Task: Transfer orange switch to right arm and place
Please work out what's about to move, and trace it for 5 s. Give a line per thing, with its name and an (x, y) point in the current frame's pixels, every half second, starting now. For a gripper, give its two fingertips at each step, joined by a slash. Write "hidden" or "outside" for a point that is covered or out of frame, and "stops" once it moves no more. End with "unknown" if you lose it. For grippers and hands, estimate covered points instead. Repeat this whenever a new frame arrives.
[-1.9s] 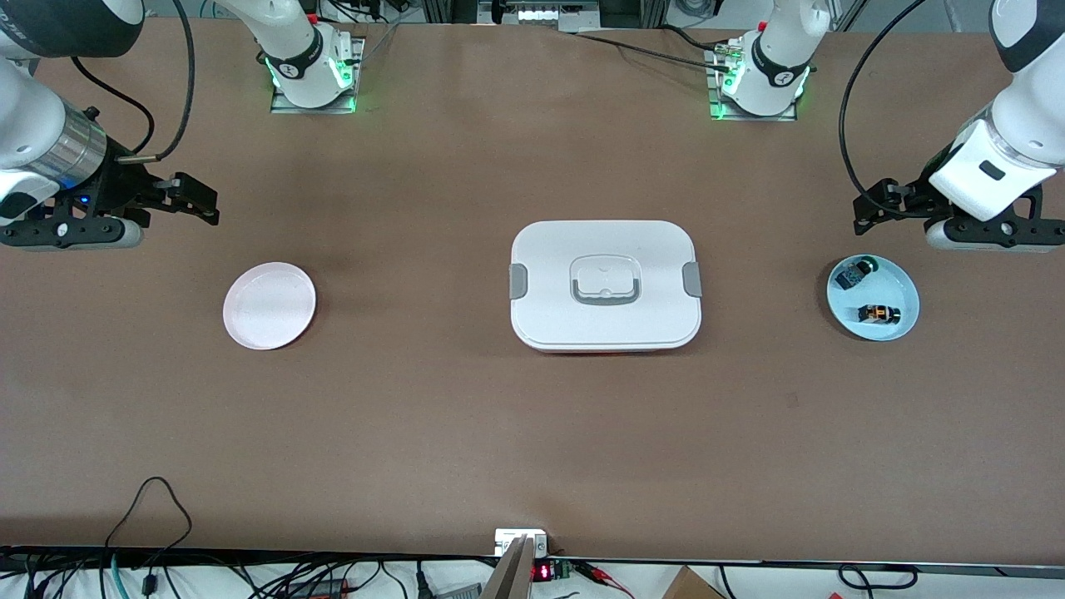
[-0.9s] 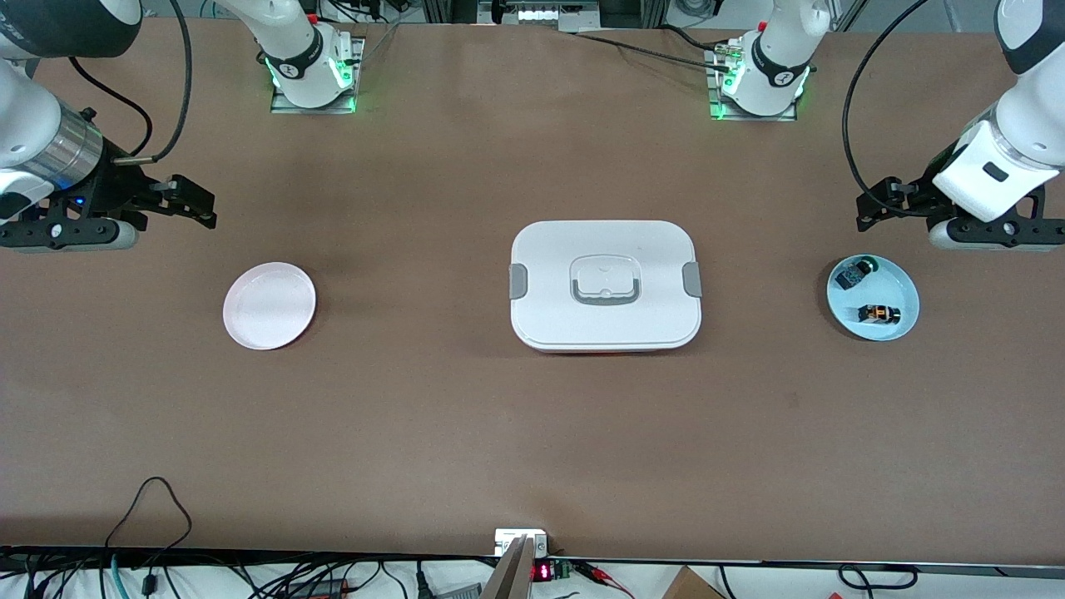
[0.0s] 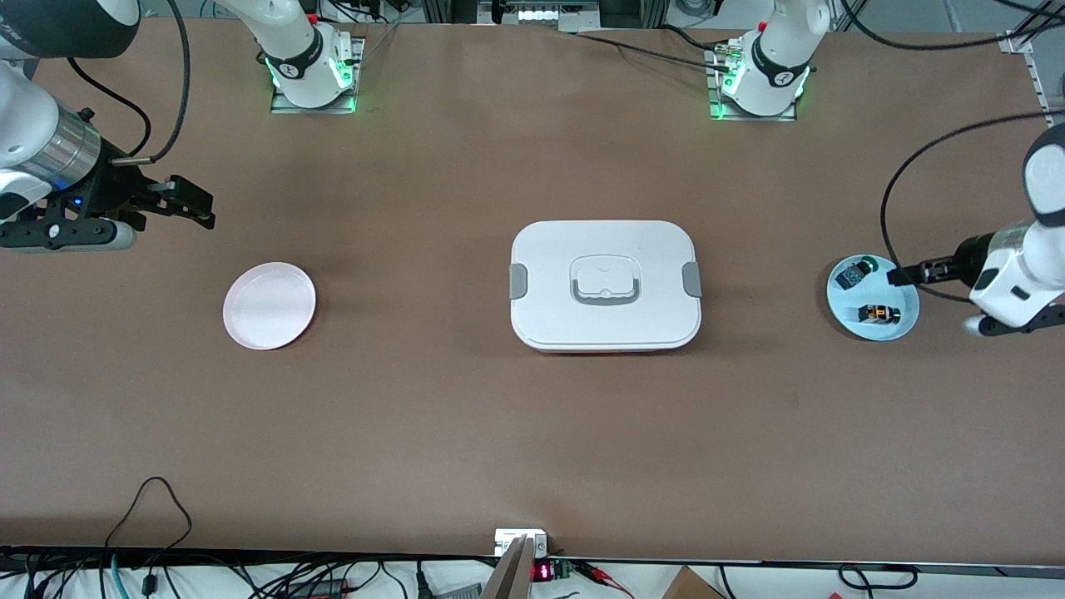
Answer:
orange and black switch: (879, 314) (879, 314) (879, 314) (879, 314) (879, 314) (879, 314) (876, 313) (879, 300) (847, 289) (789, 290) (691, 278)
robot's left gripper: (889, 280)/(939, 271) (868, 306)/(915, 303) (875, 315)/(919, 314) (866, 319)/(909, 318) (851, 315)/(892, 314) (851, 315)/(892, 314) (855, 316)/(886, 315) (865, 305)/(897, 308) (846, 278)/(875, 291) (776, 277)/(788, 305) (679, 248)/(675, 296)
robot's right gripper: (145, 225)/(208, 223) (143, 225)/(206, 224) (142, 226)/(205, 225) (142, 226)/(205, 225) (140, 226)/(203, 225) (140, 227)/(203, 226) (141, 228)/(203, 226) (141, 228)/(203, 227) (143, 247)/(206, 245) (182, 265)/(240, 257) (279, 243)/(314, 219)

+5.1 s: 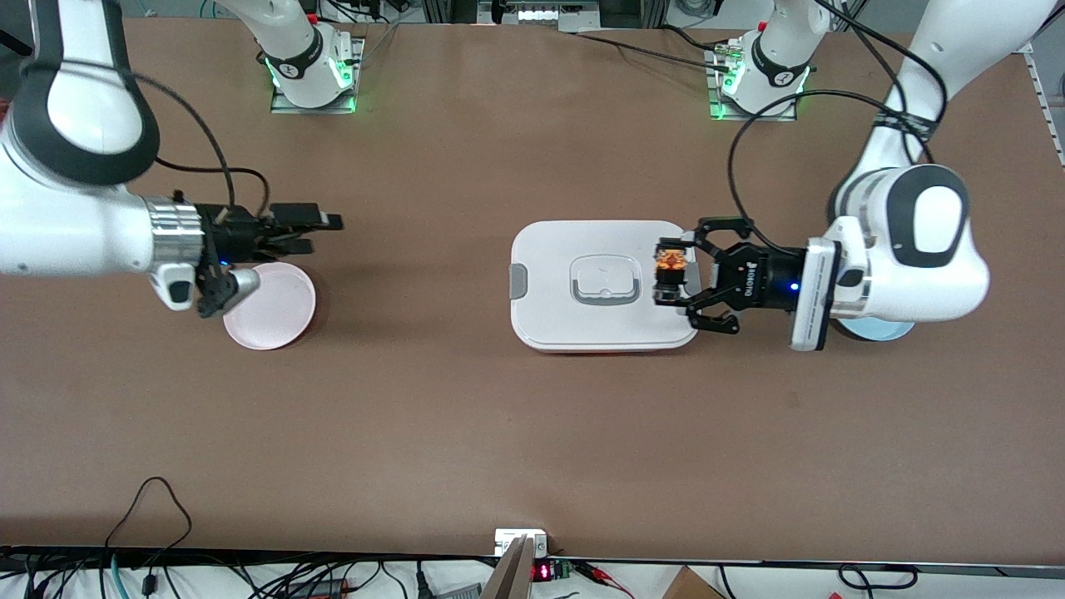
orange and black switch: (671, 275) (577, 271) (530, 260) (517, 256) (516, 256) (516, 256) (513, 256) (461, 269) (361, 279) (270, 306) (255, 324)
robot's left gripper: (660, 245)/(656, 297) (557, 247)/(559, 298) (510, 234)/(514, 282) (502, 233)/(507, 281) (501, 232)/(506, 280) (501, 233)/(507, 281) (501, 233)/(506, 282) (504, 226)/(513, 290) (511, 222)/(518, 289) (570, 211)/(573, 279) (649, 174)/(649, 238)
robot's right gripper: (309, 245)/(338, 222) (392, 251)/(398, 244) (465, 252)/(474, 248) (495, 243)/(506, 239) (515, 240)/(525, 237) (525, 240)/(530, 238) (524, 240)/(529, 238) (474, 257)/(476, 255) (367, 266)/(373, 263) (261, 293)/(275, 287) (247, 324)/(262, 319)

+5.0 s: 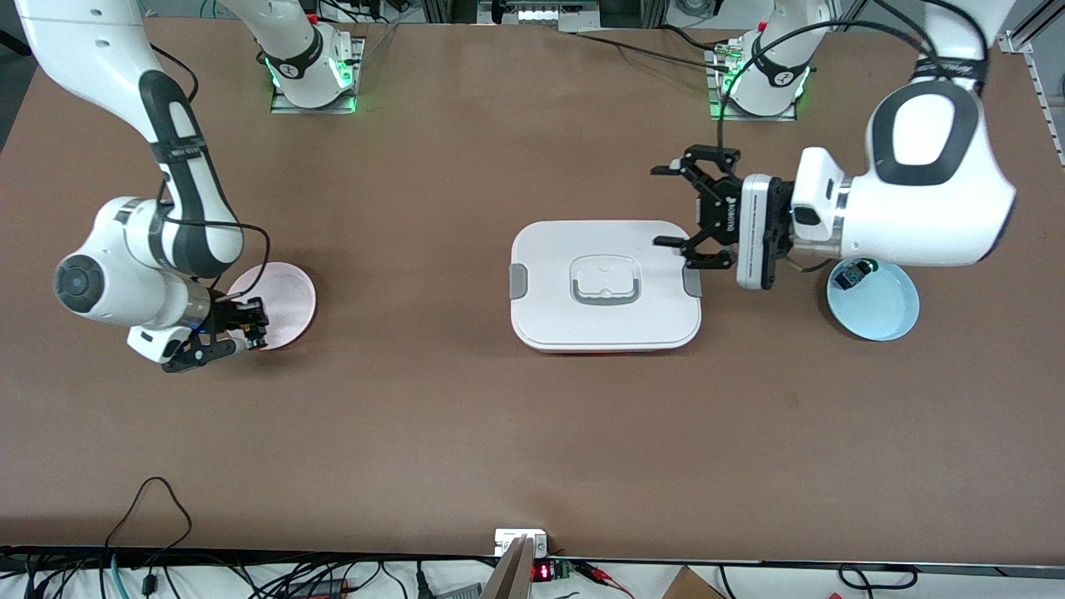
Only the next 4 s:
robot's left gripper: (654, 172)/(655, 236) (738, 158)/(762, 210) (824, 196)/(878, 224) (882, 213)/(954, 228) (900, 251)/(970, 251) (895, 221)/(964, 221) (891, 204)/(959, 204) stops
robot's right gripper: (249, 324)/(264, 319) (258, 322)/(273, 319) (263, 315)/(278, 312) (234, 326)/(276, 316) (134, 310)/(195, 293) (135, 255)/(199, 240) (137, 232)/(199, 217) stops

